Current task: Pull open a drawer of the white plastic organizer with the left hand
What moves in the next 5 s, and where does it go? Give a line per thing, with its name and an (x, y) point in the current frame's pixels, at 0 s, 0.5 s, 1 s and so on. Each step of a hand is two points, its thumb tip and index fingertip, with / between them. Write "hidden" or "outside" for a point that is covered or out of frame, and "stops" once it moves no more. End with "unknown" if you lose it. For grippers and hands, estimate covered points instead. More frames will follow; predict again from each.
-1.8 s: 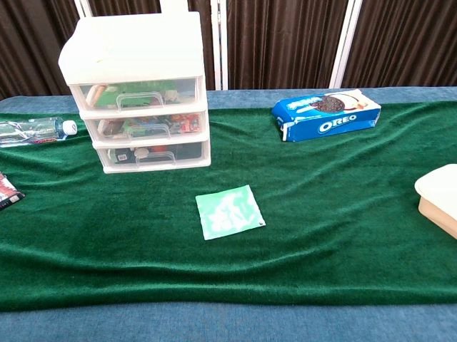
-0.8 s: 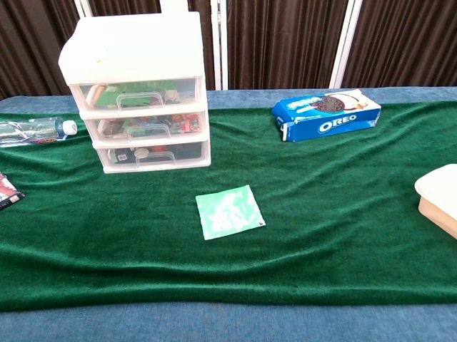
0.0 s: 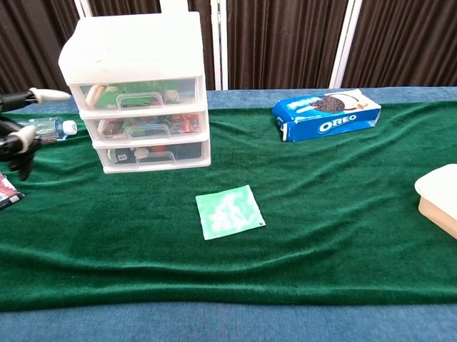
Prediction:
left robot hand: (34, 128)/(71, 96) (89, 124)/(113, 100) (111, 123)/(132, 102) (131, 123)/(149, 103) (141, 123)/(158, 104) (147, 123)/(164, 103) (149, 125)/(166, 105) (145, 125)/(163, 105) (146, 121)/(162, 103) (152, 123)/(169, 104) (150, 129)/(169, 110)

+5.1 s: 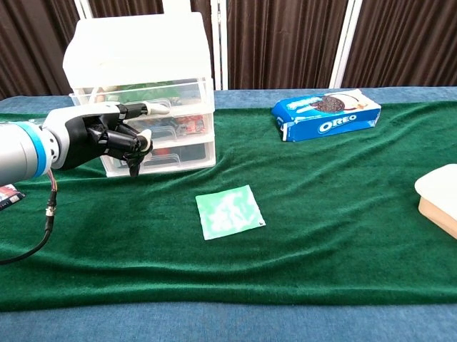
clear plastic drawer with green packets: (143, 94) (142, 95) (142, 95) (142, 95) (142, 95) (142, 95) (142, 95) (142, 95) (142, 97) (143, 103) (145, 108)
left robot hand: (149, 130)/(169, 111) (149, 135)/(176, 118) (127, 123)/(160, 111) (89, 84)/(119, 51) (86, 92)/(111, 70) (99, 96)/(123, 80) (108, 100)/(132, 86) (113, 99)/(136, 88) (113, 105)/(135, 94) (117, 103)/(139, 103) (120, 108)/(142, 113)

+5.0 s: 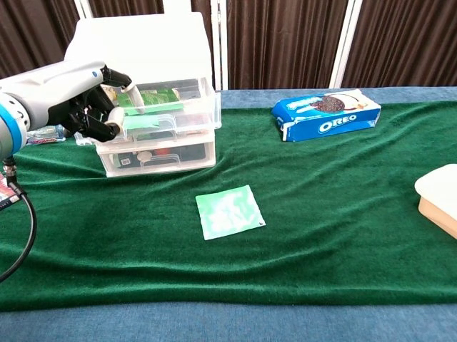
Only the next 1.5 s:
clear plastic drawer with green packets: (145, 108) (146, 116) (145, 120) (145, 121)
left robot hand: (120, 108)/(142, 113) (124, 115)/(149, 120) (118, 112)/(147, 101) (92, 101)/(121, 58)

